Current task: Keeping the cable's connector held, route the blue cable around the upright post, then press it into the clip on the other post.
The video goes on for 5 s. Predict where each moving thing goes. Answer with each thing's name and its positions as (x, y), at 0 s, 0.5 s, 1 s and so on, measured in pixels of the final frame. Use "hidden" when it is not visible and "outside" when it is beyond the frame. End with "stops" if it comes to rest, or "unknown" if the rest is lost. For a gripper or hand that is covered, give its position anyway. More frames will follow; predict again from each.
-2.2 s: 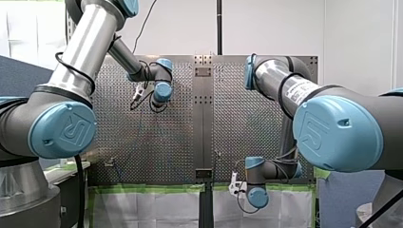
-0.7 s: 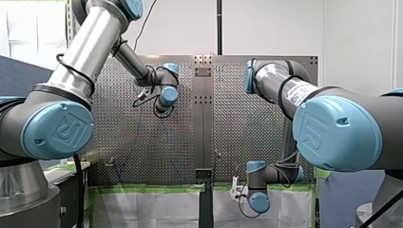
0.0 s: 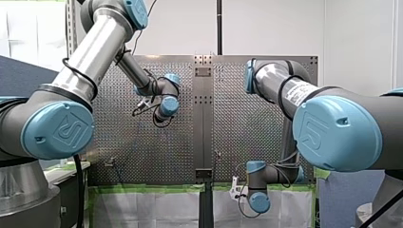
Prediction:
thin blue cable: (137, 142) (137, 142) (139, 144) (140, 146) (142, 149) (144, 152) (146, 153) (147, 156) (148, 156) (150, 157) (152, 158)
robot's left gripper: (162, 117) (165, 118) (168, 131) (172, 146) (173, 156) (176, 169) (181, 174) (181, 184) (186, 185) (191, 188) (199, 187)
robot's right gripper: (251, 191) (251, 191) (251, 191) (250, 191) (250, 191) (248, 190) (246, 190) (242, 181) (241, 180) (239, 177) (237, 173)

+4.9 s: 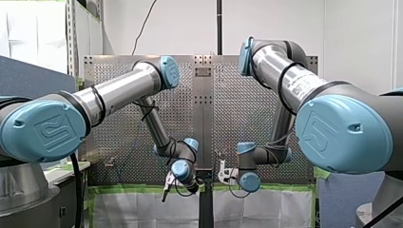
robot's left gripper: (197, 188) (206, 184) (212, 181) (209, 183) (207, 184) (204, 184) (200, 182) (200, 180) (205, 182) stops

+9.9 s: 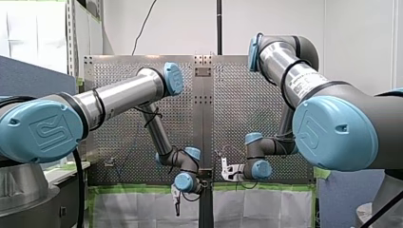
thin blue cable: (166, 161) (166, 161) (167, 160) (170, 159) (173, 159) (175, 158) (177, 157) (178, 156) stops
robot's left gripper: (203, 188) (200, 189) (196, 183) (199, 184) (204, 179) (209, 163) (210, 163) (211, 161) (210, 161) (210, 161) (213, 157)
robot's right gripper: (233, 174) (233, 174) (236, 174) (242, 175) (248, 173) (245, 170) (245, 156) (245, 155) (247, 157) stops

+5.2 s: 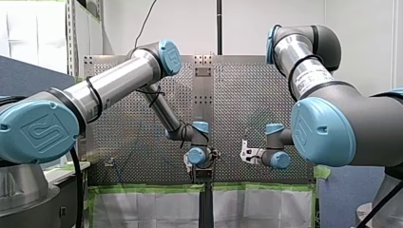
robot's left gripper: (214, 154) (211, 153) (209, 152) (208, 156) (208, 164) (210, 168) (214, 164) (215, 161) (215, 161) (215, 161) (218, 155)

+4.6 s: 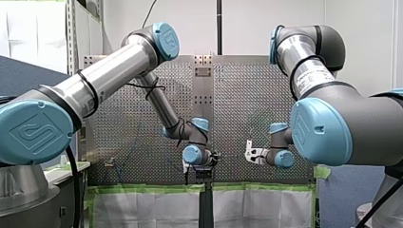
robot's left gripper: (216, 160) (218, 155) (217, 156) (215, 160) (213, 158) (213, 151) (211, 150) (201, 147) (195, 141) (190, 133) (190, 116)
robot's right gripper: (255, 155) (255, 155) (255, 155) (255, 155) (255, 155) (255, 155) (256, 156) (258, 157) (263, 152) (271, 137) (271, 125)

